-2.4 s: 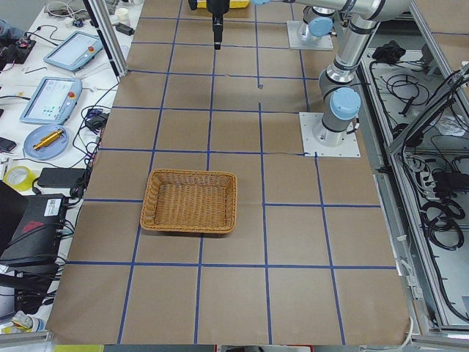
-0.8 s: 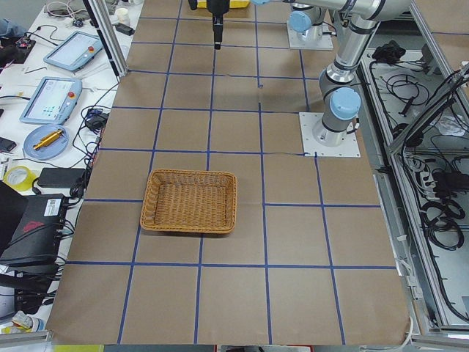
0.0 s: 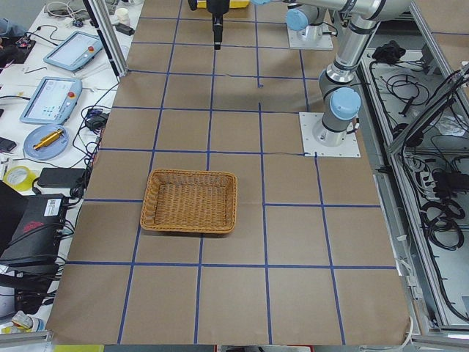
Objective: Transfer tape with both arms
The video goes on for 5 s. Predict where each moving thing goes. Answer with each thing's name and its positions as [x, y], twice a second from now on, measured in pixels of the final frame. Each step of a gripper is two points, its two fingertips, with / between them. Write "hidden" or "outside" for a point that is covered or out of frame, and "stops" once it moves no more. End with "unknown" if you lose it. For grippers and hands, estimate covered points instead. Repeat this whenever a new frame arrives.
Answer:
yellow tape roll: hidden hidden hidden hidden hidden [204, 18] [211, 48] [217, 64] [220, 71] stops
robot's left gripper: [217, 50]/[216, 36] [217, 50]/[217, 35] [217, 50]/[217, 35] [217, 50]/[217, 36] [217, 51]/[217, 36] [217, 51]/[217, 36] [217, 51]/[217, 36] [217, 51]/[217, 36] [217, 51]/[216, 36] [214, 53]/[213, 38] [206, 57]/[206, 43]
robot's right gripper: outside outside outside outside outside [206, 25]/[206, 22] [213, 64]/[214, 62] [218, 74]/[219, 70] [215, 72]/[218, 62] [205, 34]/[208, 23] outside

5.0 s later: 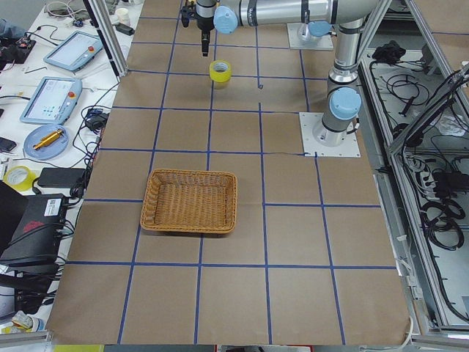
yellow tape roll: [220, 71] [220, 71] [220, 71] [219, 71] [212, 89] [204, 108] [196, 127] [194, 153] [192, 180] [191, 195] [191, 195]
robot's left gripper: [206, 57]/[206, 43] [211, 69]/[213, 57] [218, 77]/[219, 66] [218, 80]/[219, 75] [210, 76]/[211, 73] [196, 94]/[196, 91] [194, 137]/[195, 133] [189, 185]/[190, 180] [186, 204]/[188, 200] [178, 199]/[184, 185] [178, 142]/[183, 124]

